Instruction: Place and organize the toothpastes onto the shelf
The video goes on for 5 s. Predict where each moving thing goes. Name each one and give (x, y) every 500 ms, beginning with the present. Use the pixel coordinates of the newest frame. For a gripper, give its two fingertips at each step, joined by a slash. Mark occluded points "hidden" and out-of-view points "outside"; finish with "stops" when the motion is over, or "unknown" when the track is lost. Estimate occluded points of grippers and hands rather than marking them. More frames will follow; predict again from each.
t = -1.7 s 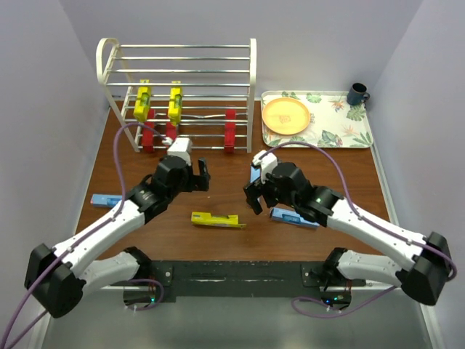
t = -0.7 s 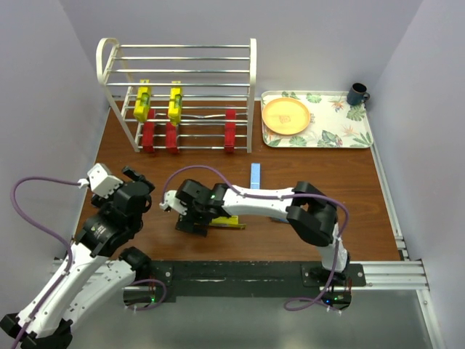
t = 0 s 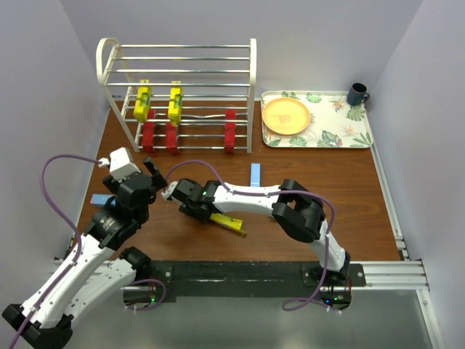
yellow toothpaste box: (220, 219) (240, 200) (255, 186) (257, 182) (256, 183) (255, 184) (245, 178) (234, 171) (222, 164) (212, 130) (218, 105)
robot's left gripper: (131, 180)/(156, 169) (181, 166)/(205, 170) (239, 172)/(262, 187) (247, 181)/(265, 198) (242, 186)/(256, 201) (245, 192)/(252, 201) (245, 193)/(251, 200) (233, 191)/(239, 197) (211, 173)/(219, 178) (201, 137)/(210, 139) (210, 109)/(218, 109)
robot's right gripper: (204, 214)/(207, 207) (239, 163)/(247, 162) (260, 167)/(267, 172) (256, 175)/(263, 180) (253, 174)/(260, 180) (253, 175)/(259, 181) (248, 171)/(263, 185) (249, 156)/(269, 171) (269, 142)/(291, 153) (289, 143)/(315, 153) (299, 151)/(325, 157)

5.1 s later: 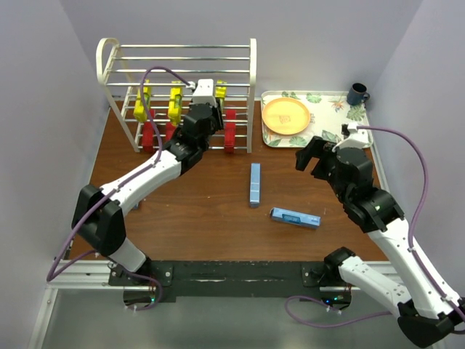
robot's left gripper: (211, 108)/(219, 109) (216, 106)/(224, 106) (219, 109)/(226, 108) (217, 103)/(224, 103) (216, 105)/(226, 105) (211, 105)/(231, 104) (201, 97)/(224, 96) (168, 120)/(196, 121) (164, 163)/(190, 163) (163, 179)/(188, 175) (199, 184)/(222, 185)
robot's right gripper: (298, 151)/(325, 157) (299, 158)/(327, 161) (300, 160)/(328, 163) (300, 160)/(328, 163) (300, 160)/(328, 163) (299, 160)/(327, 163) (296, 161)/(324, 163) (289, 162)/(316, 163) (280, 170)/(306, 170) (279, 181)/(303, 180) (284, 181)/(310, 184)

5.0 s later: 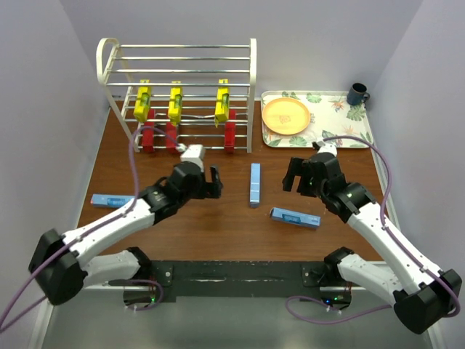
blue toothpaste box: (255, 185) (255, 185) (255, 185) (250, 180) (237, 166) (222, 108) (222, 69) (225, 56) (225, 54) (225, 59) (225, 62)
robot's left gripper: (198, 184)/(221, 185) (245, 191)/(267, 197) (249, 194)/(264, 197) (244, 198)/(253, 200) (230, 183)/(239, 187) (207, 133)/(218, 136) (214, 84)/(225, 86) (219, 78)/(229, 79) (219, 76)/(229, 77) (215, 72)/(230, 74) (205, 72)/(234, 76)
robot's right gripper: (284, 181)/(310, 184) (293, 179)/(319, 185) (296, 181)/(323, 186) (294, 180)/(321, 184) (290, 173)/(316, 177) (290, 171)/(317, 176) (292, 170)/(319, 175) (293, 171)/(320, 175) (293, 171)/(320, 174) (293, 172)/(321, 175) (295, 174)/(322, 178)

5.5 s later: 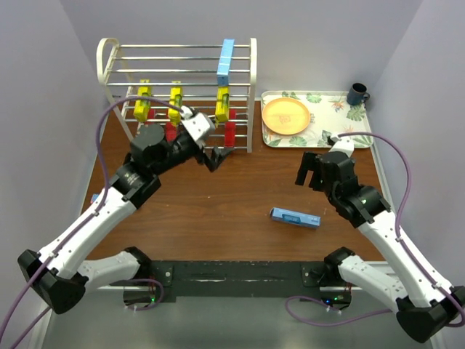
blue toothpaste box: (295, 217) (295, 217) (295, 217) (295, 218) (292, 219) (280, 195) (236, 130) (195, 64) (182, 49) (183, 53) (183, 56)
robot's left gripper: (215, 122)/(234, 147) (245, 176)/(248, 202) (273, 198)/(269, 222) (283, 205)/(279, 222) (282, 213)/(280, 221) (266, 197)/(267, 206) (220, 140)/(227, 148) (177, 84)/(189, 88) (172, 71)/(183, 71) (179, 71)/(189, 71) (176, 69)/(190, 69)
robot's right gripper: (300, 171)/(328, 175) (299, 167)/(327, 171) (301, 168)/(329, 172) (302, 172)/(331, 175) (302, 172)/(330, 176) (302, 163)/(331, 168) (311, 152)/(340, 158) (306, 158)/(334, 163) (304, 160)/(333, 163) (300, 162)/(329, 162) (299, 162)/(328, 162)

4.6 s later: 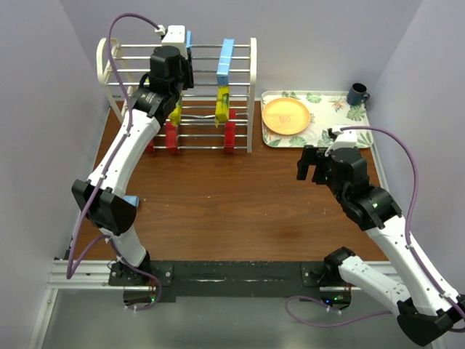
blue toothpaste box: (115, 201) (115, 201) (115, 201) (115, 201) hidden hidden (115, 201) hidden hidden hidden (78, 54)
robot's left gripper: (179, 71)/(189, 71) (174, 69)/(193, 69) (149, 65)/(180, 61) (115, 121)/(145, 110) (109, 186)/(130, 169) (117, 220)/(129, 199) (122, 212)/(130, 192) (129, 208)/(133, 198) (113, 183)/(118, 172) (81, 131)/(90, 120) (83, 77)/(98, 72)

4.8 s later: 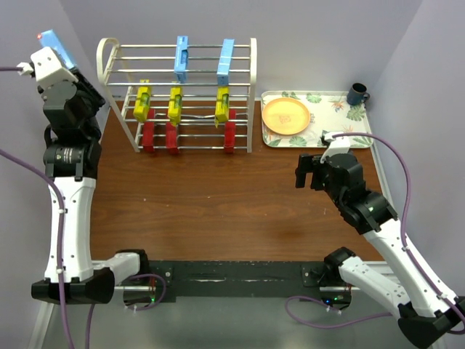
blue toothpaste box: (62, 57) (113, 48) (127, 51) (131, 54) (133, 58) stops
robot's left gripper: (74, 90)/(87, 83) (110, 70)/(124, 69) (123, 72)/(136, 72) (125, 72)/(137, 72) (124, 71)/(138, 71) (121, 68)/(139, 69) (110, 67)/(140, 68) (78, 99)/(118, 98) (69, 144)/(107, 137) (48, 157)/(89, 148) (39, 158)/(79, 144)
robot's right gripper: (297, 170)/(326, 167) (298, 170)/(326, 168) (297, 168)/(325, 166) (297, 166)/(326, 164) (298, 166)/(327, 164) (299, 167)/(328, 166) (299, 163)/(328, 162) (308, 155)/(338, 156) (332, 152)/(364, 157) (344, 151)/(377, 160) (347, 151)/(380, 160)

